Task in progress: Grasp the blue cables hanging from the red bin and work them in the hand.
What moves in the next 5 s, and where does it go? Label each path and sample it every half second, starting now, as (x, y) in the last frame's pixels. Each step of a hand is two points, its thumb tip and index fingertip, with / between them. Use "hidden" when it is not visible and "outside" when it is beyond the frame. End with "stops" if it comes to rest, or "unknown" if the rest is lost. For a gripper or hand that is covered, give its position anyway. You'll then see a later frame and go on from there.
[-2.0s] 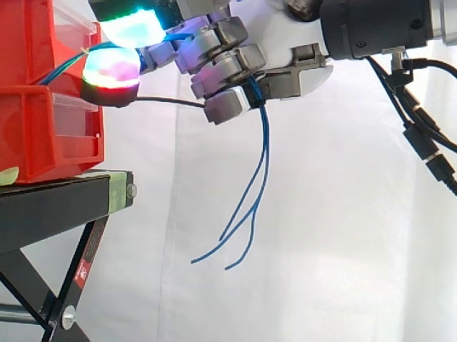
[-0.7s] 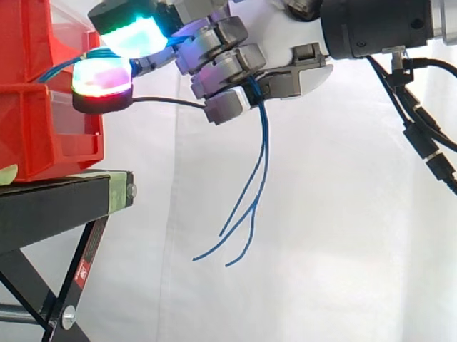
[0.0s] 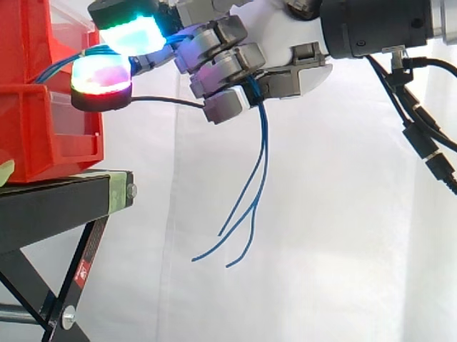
five-fingered robot hand: (136, 46)/(101, 63) (139, 51)/(101, 66) (140, 50)/(101, 65) (135, 45)/(101, 62) (133, 45)/(102, 61) (139, 55)/(103, 67) (137, 52)/(103, 66) (130, 40)/(103, 61) (124, 24)/(103, 55) (131, 48)/(102, 63) (130, 47)/(101, 63)

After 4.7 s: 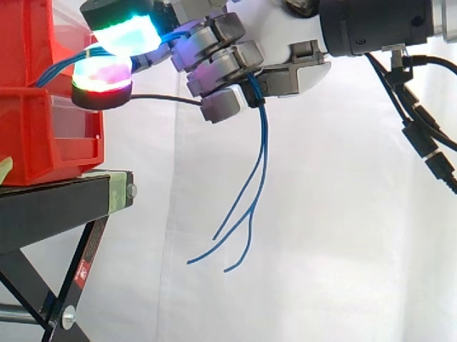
five-fingered robot hand: (130, 47)/(101, 63) (130, 47)/(101, 63) (129, 45)/(101, 61) (128, 40)/(106, 54) (127, 36)/(105, 50) (133, 40)/(104, 55) (133, 41)/(105, 55) (131, 42)/(105, 54) (134, 49)/(102, 55) (137, 55)/(98, 56) (135, 54)/(98, 54)

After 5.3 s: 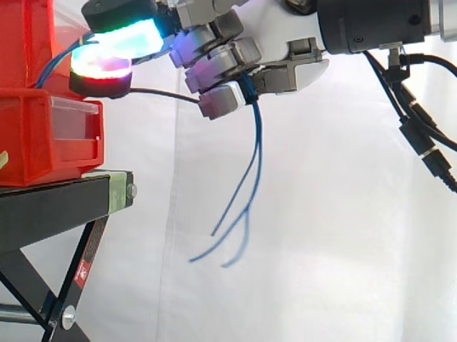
blue cable bundle: (249, 85) (246, 81) (246, 81) (250, 107) (249, 103) (248, 99) (249, 96) (252, 94) (257, 79) (271, 70) (282, 79)
five-fingered robot hand: (131, 50)/(101, 51) (124, 16)/(119, 31) (123, 15)/(118, 31) (129, 58)/(129, 74) (127, 54)/(127, 73) (126, 58)/(120, 74) (126, 61)/(111, 76) (126, 61)/(108, 77) (129, 45)/(108, 60) (141, 38)/(121, 55) (153, 53)/(134, 70)

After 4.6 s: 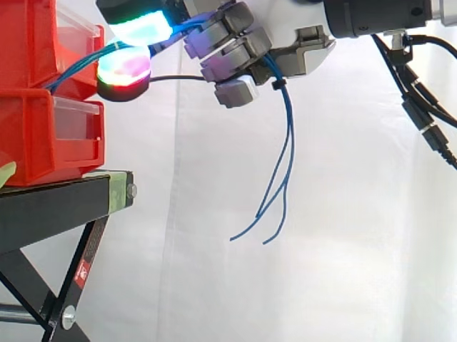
blue cable bundle: (274, 69) (284, 82) (292, 87) (300, 82) (308, 77) (303, 78) (294, 81) (294, 82) (296, 83) (301, 79) (300, 77)
five-fingered robot hand: (144, 38)/(124, 55) (155, 57)/(136, 74) (164, 65)/(145, 81) (167, 55)/(149, 73) (171, 45)/(152, 64) (170, 36)/(155, 57) (166, 28)/(157, 50) (167, 24)/(161, 48) (175, 32)/(173, 55) (181, 46)/(176, 64) (179, 46)/(172, 63)

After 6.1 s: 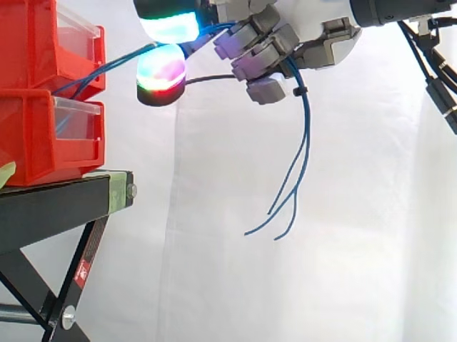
blue cable bundle: (295, 73) (300, 69) (300, 69) (297, 66) (296, 66) (294, 61) (291, 58) (289, 54) (285, 55) stops
five-fingered robot hand: (172, 36)/(161, 55) (175, 43)/(159, 60) (176, 43)/(159, 60) (171, 44)/(153, 62) (170, 47)/(153, 63) (167, 44)/(149, 60) (163, 40)/(145, 57) (167, 47)/(138, 62) (166, 43)/(134, 60) (160, 28)/(136, 54) (156, 19)/(135, 48)

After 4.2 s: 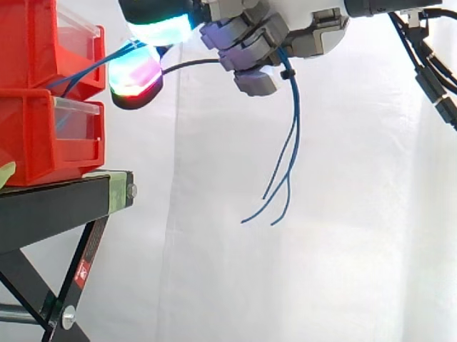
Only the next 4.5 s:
blue cable bundle: (283, 57) (285, 58) (283, 55) (282, 51) (285, 47) stops
five-fingered robot hand: (162, 37)/(134, 57) (158, 22)/(137, 53) (155, 16)/(134, 45) (154, 15)/(132, 39) (158, 29)/(131, 41) (164, 34)/(130, 42) (169, 39)/(129, 41) (170, 41)/(129, 40) (172, 44)/(126, 38) (173, 45)/(122, 35)

